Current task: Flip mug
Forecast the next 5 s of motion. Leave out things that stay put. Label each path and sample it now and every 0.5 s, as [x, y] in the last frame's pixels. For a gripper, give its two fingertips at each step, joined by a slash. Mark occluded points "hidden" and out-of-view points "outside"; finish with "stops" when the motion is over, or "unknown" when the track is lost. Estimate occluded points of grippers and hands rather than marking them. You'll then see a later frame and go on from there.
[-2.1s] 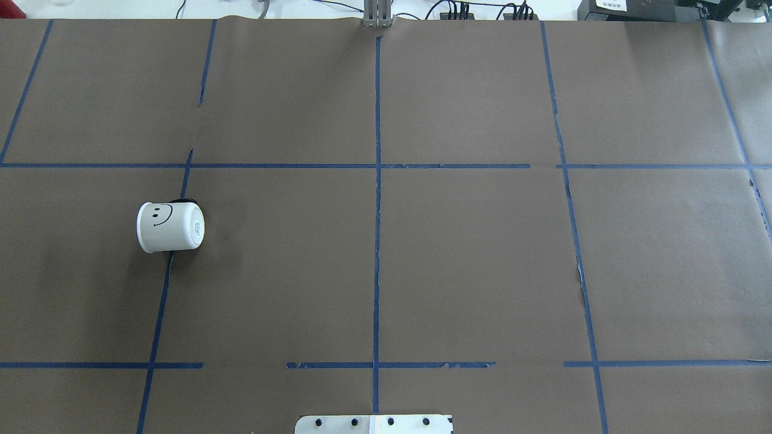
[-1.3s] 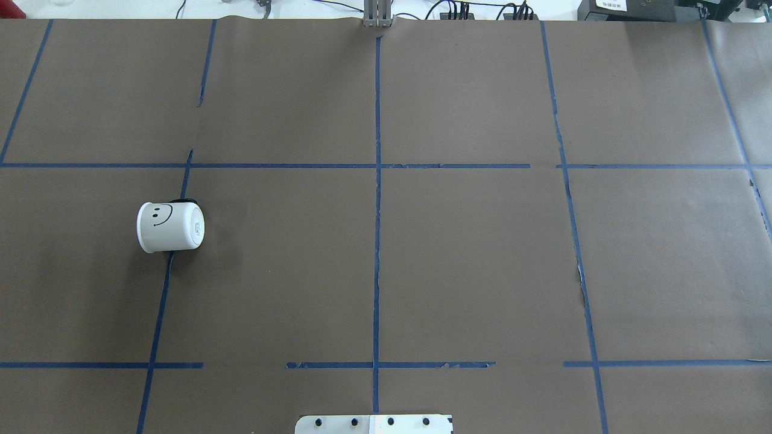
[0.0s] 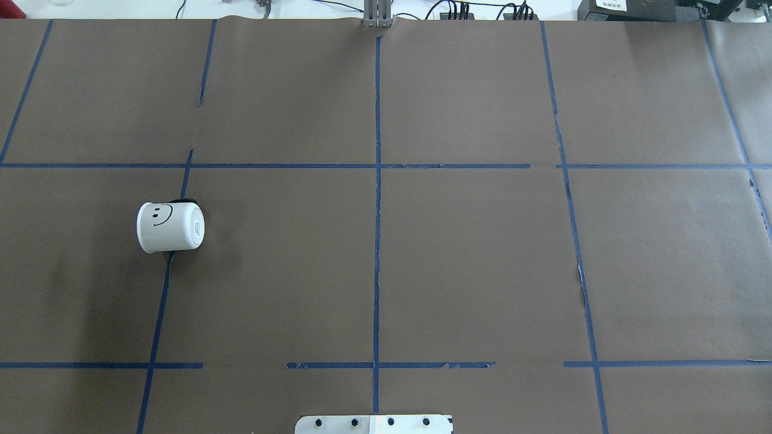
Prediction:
white mug with smiley face: [170, 227] [170, 227] [170, 227] [170, 227] [170, 227] [170, 227] [171, 227] [171, 227] [174, 223] [210, 193] [268, 157]
robot's left gripper: outside outside/[13, 183] [54, 192]/[72, 175] [94, 196]/[100, 178] [125, 208]/[119, 189] [132, 219]/[124, 199] [152, 220]/[148, 199] [160, 219]/[160, 204] [170, 211]/[170, 209] [205, 172]/[206, 169] [294, 135]/[296, 133]

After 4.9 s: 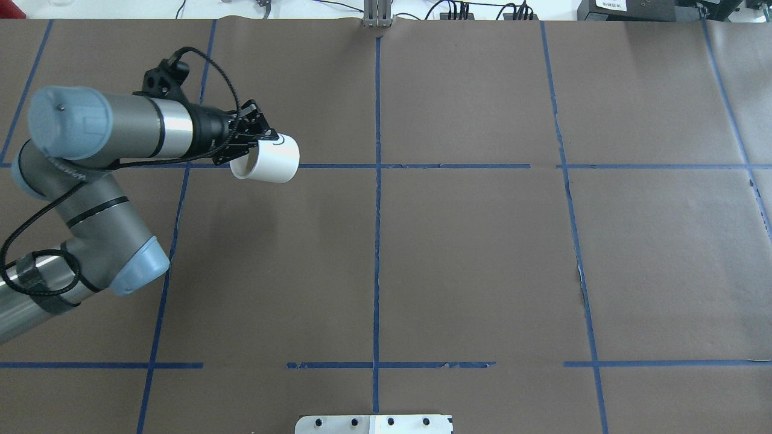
white mug with smiley face: [265, 158] [294, 166] [348, 188] [366, 201] [376, 213] [380, 220] stops
robot's left gripper: [273, 138]/[276, 136] [348, 157]/[351, 155] [378, 180]/[382, 180] [386, 198]/[390, 198] [397, 209]/[400, 209] [395, 213]/[405, 214] [385, 212]/[411, 214] [368, 199]/[417, 205] [331, 137]/[387, 142] [221, 72]/[278, 84] [47, 20]/[104, 37]

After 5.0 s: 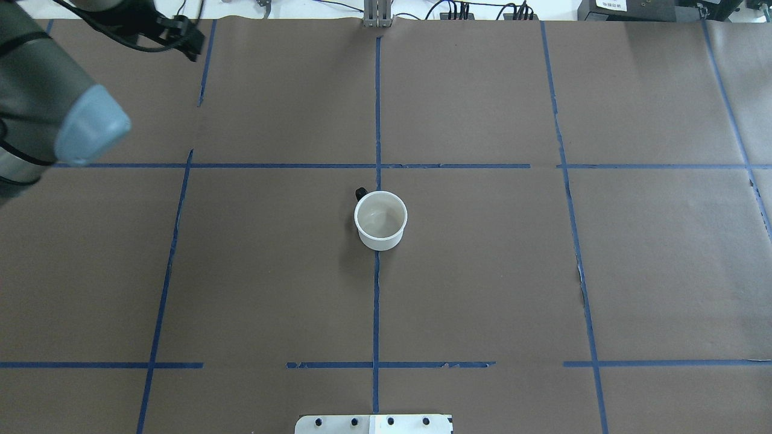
robot's left gripper: [39, 18]/[97, 36] outside outside outside outside outside outside outside outside outside outside

